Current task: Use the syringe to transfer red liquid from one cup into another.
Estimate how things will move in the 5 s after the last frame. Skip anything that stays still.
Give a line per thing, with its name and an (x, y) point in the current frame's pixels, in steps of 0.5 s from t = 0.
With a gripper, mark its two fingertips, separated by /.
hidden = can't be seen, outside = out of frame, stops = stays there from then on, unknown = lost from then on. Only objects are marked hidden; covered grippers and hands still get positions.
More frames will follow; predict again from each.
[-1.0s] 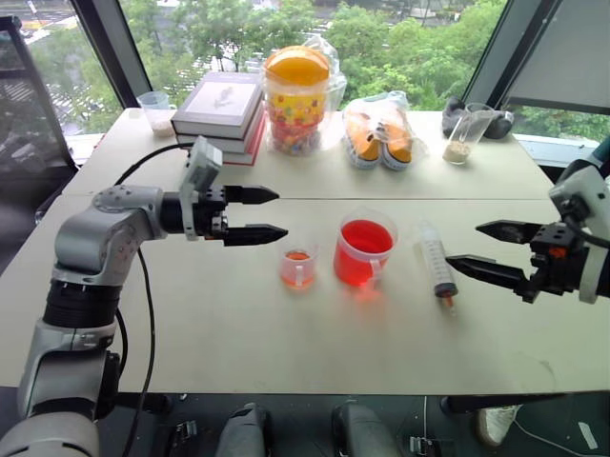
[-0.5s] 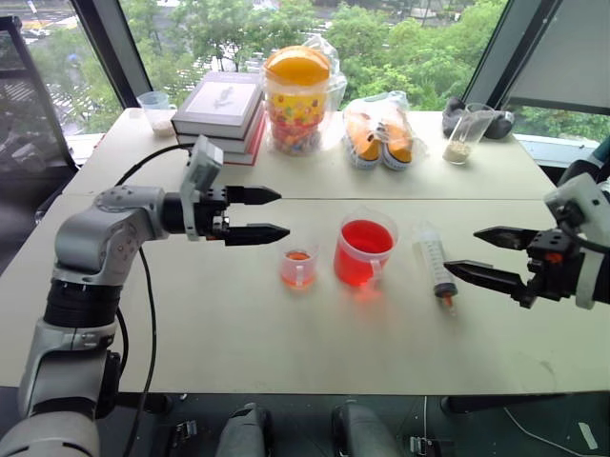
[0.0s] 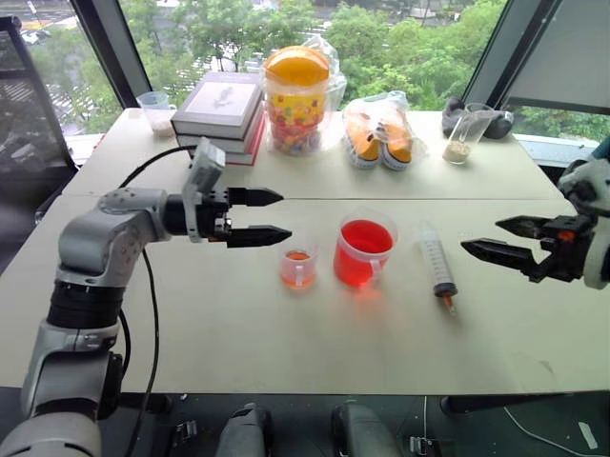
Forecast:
clear plastic syringe: (437, 262) (437, 262) (437, 262) (436, 263) (456, 145) (407, 165) (378, 194) (374, 202) (370, 203) (373, 202) (374, 197)
left gripper: (284, 198)/(293, 233) (291, 200)/(297, 236) (293, 197)/(299, 235) (293, 194)/(302, 231) (296, 182)/(304, 221) (303, 170)/(309, 208) (325, 146)/(332, 186) (368, 116)/(379, 157) (386, 139)/(390, 159) (389, 145)/(391, 154) (391, 137)/(392, 143)
right gripper: (460, 244)/(495, 223) (439, 237)/(449, 232) (415, 244)/(422, 237) (412, 255)/(427, 239) (436, 135)/(452, 129) (389, 156)/(414, 149) (361, 187)/(390, 178) (355, 198)/(384, 189) (351, 201)/(381, 191) (353, 199)/(383, 188) (355, 195)/(385, 185)

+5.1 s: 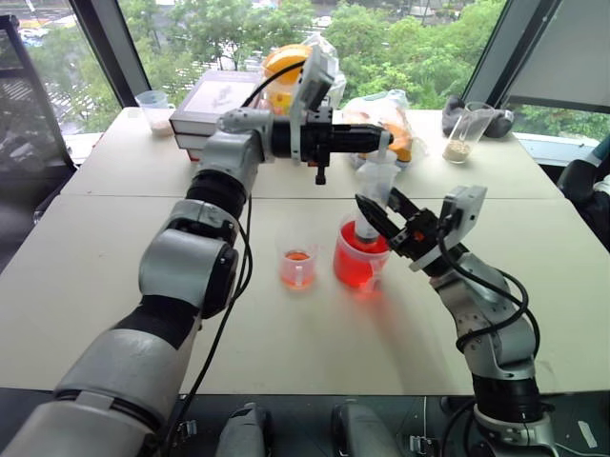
clear plastic syringe: (374, 196) (371, 195) (369, 191) (371, 170) (346, 131) (309, 186) (307, 194) (307, 194) (304, 190) (299, 195) (315, 181)
left gripper: (392, 135)/(393, 141) (389, 128)/(391, 137) (374, 114)/(379, 138) (327, 116)/(338, 152) (273, 102)/(289, 137) (262, 102)/(278, 139) (291, 98)/(301, 135) (317, 117)/(320, 139) (316, 129)/(317, 134) (311, 139)/(312, 144) (302, 156)/(304, 167)
right gripper: (356, 194)/(385, 185) (352, 196)/(382, 186) (349, 194)/(380, 182) (349, 173)/(381, 162) (322, 142)/(358, 128) (290, 195)/(317, 179) (289, 202)/(315, 186) (288, 202)/(315, 186) (285, 197)/(311, 181) (280, 198)/(307, 182) (297, 178)/(323, 164)

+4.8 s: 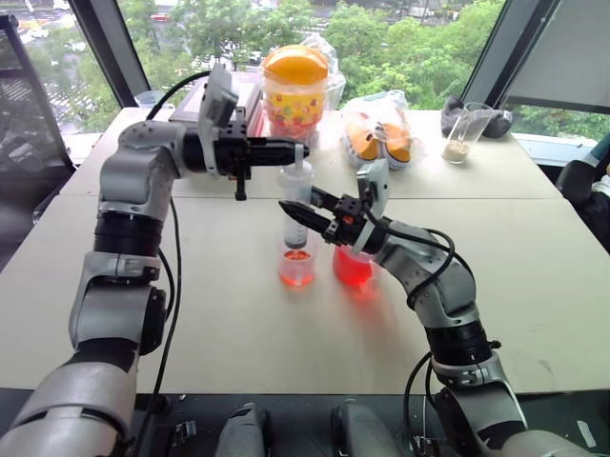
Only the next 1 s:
clear plastic syringe: (297, 202) (342, 149) (387, 97)
left gripper: (308, 149)/(309, 153) (293, 166)/(296, 188) (278, 184)/(284, 222)
right gripper: (278, 202)/(305, 186) (324, 142)/(350, 132) (370, 82)/(396, 79)

